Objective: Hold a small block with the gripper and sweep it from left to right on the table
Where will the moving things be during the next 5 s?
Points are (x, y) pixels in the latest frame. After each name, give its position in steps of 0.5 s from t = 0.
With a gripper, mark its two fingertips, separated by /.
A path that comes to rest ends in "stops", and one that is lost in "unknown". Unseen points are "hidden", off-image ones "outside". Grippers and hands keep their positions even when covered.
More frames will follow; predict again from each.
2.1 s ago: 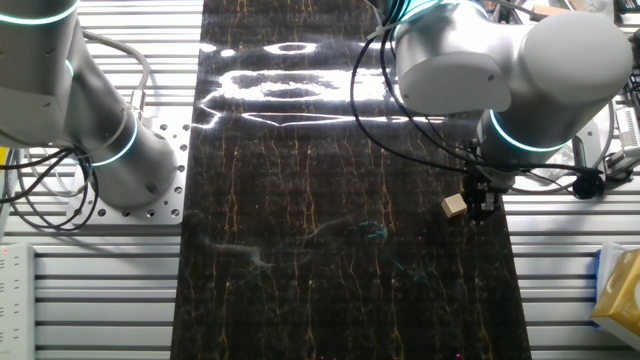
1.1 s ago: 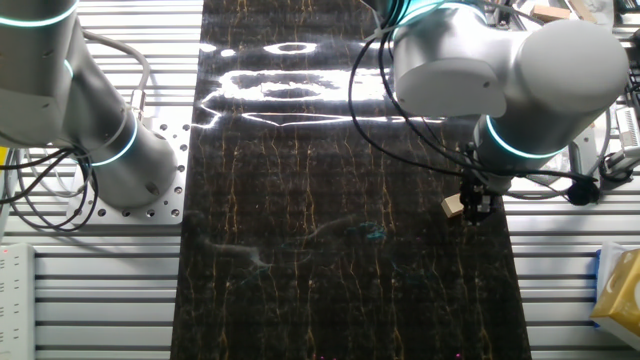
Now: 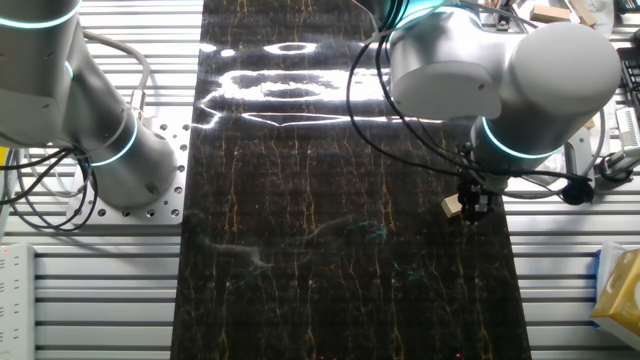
small wooden block: (455, 205) (454, 204) (453, 203) (452, 202) (451, 200) (450, 198) (449, 196) (449, 193) (448, 190) (447, 185) (446, 183)
gripper: (463, 184)/(464, 214) (462, 185)/(463, 214) (461, 184)/(462, 213) (462, 181)/(460, 210) (461, 180)/(458, 209) (461, 179)/(458, 208) (461, 176)/(458, 205) (461, 174)/(458, 203) (460, 172)/(457, 200) (460, 168)/(457, 196) (460, 166)/(456, 194)

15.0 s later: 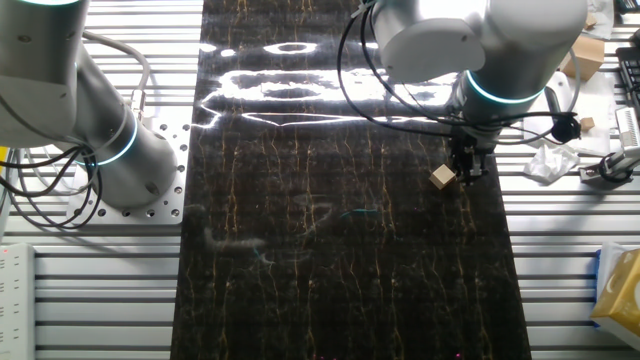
gripper: (455, 161)/(459, 179) (455, 161)/(459, 180) (455, 161)/(459, 179) (455, 161)/(459, 180) (454, 157)/(459, 184) (451, 156)/(454, 184) (449, 156)/(452, 184) (447, 156)/(449, 184) stops

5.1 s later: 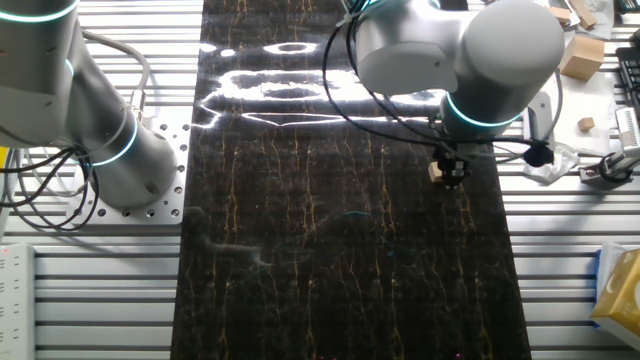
small wooden block: (438, 172) (437, 168) (437, 165) (436, 160) (435, 154) (434, 148) (433, 143) (432, 138) (432, 131) (431, 126) (431, 124)
gripper: (443, 150)/(445, 178) (443, 147)/(444, 174) (442, 144)/(443, 172) (440, 141)/(441, 168) (441, 133)/(442, 160) (441, 129)/(441, 156) (441, 123)/(440, 149) (441, 116)/(440, 142) (441, 108)/(440, 134) stops

